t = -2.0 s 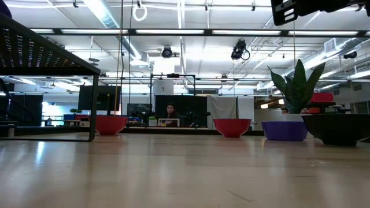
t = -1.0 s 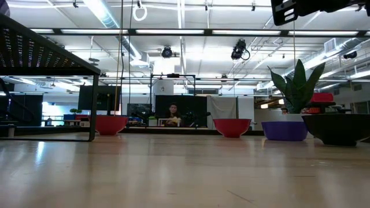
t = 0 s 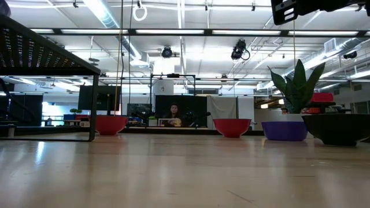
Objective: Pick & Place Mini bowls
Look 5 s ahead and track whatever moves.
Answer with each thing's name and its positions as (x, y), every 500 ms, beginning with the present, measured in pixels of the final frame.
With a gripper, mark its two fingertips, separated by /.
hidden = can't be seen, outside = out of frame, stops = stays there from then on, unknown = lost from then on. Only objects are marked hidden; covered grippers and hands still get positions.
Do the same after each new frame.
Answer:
robot's left gripper: outside outside outside outside (160, 67)/(164, 66) (129, 100)/(138, 100) (123, 114)/(131, 115) (118, 118)/(125, 120) (118, 121)/(124, 122) (119, 115)/(124, 117) (117, 118)/(122, 120)
robot's right gripper: outside outside outside outside (293, 5)/(288, 8) (289, 8)/(284, 11) stops

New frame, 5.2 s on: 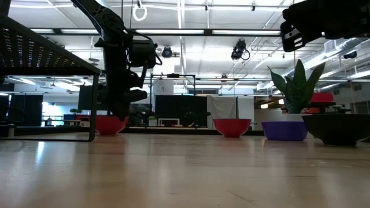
red bowl: (109, 125) (109, 125) (109, 125) (112, 122) (149, 82) hidden hidden hidden hidden hidden hidden
robot's left gripper: (118, 118)/(122, 119) (117, 123)/(120, 125) (119, 121)/(122, 122) (121, 120)/(122, 120) (159, 75)/(160, 75) outside outside outside outside outside outside
robot's right gripper: (289, 11)/(285, 14) (289, 11)/(285, 14) (289, 11)/(285, 14) (289, 11)/(285, 14) (291, 10)/(286, 13) (290, 9)/(285, 12) (290, 6)/(285, 9) (283, 9)/(278, 12) (283, 8)/(279, 11) stops

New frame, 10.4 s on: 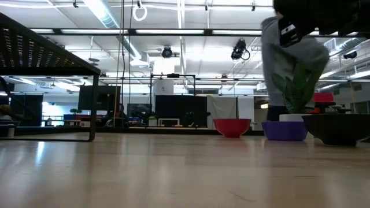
purple bowl: (284, 131) (284, 131) (284, 131) (284, 131) (284, 131) (284, 131) (284, 131) (275, 129) (266, 120) (270, 66) (250, 45)
robot's left gripper: outside outside (231, 24)/(231, 24) (212, 66)/(212, 66) (206, 79)/(206, 79) (205, 80)/(206, 80) (205, 80)/(206, 80) (208, 77)/(210, 75) (212, 74)/(212, 70) (215, 45)/(206, 35) (213, 37)/(200, 23)
robot's right gripper: (283, 3)/(279, 6) (282, 1)/(278, 4) (296, 14)/(293, 16) (299, 47)/(298, 48) (290, 91)/(291, 94) (277, 123)/(279, 122) (276, 124)/(276, 124) (279, 125)/(279, 124) (277, 104)/(276, 104) (312, 32)/(311, 32) (289, 14)/(289, 14)

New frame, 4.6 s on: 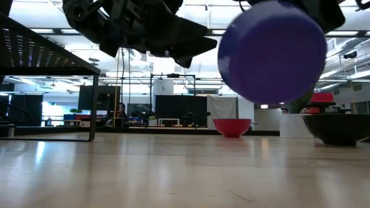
purple bowl: (272, 53) (245, 43) (237, 39) (229, 35) (216, 31) (184, 26) (152, 21) hidden hidden hidden hidden
robot's left gripper: (215, 43)/(205, 32) (211, 33)/(198, 19) (204, 17)/(198, 12) (186, 0)/outside (198, 11)/(197, 11) (217, 45)/(217, 44) (154, 12)/(154, 12) outside outside outside outside
robot's right gripper: (310, 24)/(310, 25) (286, 13)/(285, 14) (277, 14)/(277, 14) outside/(240, 6) outside outside (336, 37)/(333, 39) (333, 26)/(330, 28) (333, 26)/(329, 27) (330, 12)/(326, 14) (311, 5)/(307, 6)

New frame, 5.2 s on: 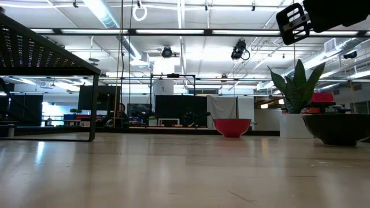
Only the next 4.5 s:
robot's right gripper: (310, 4)/(307, 6) outside stops

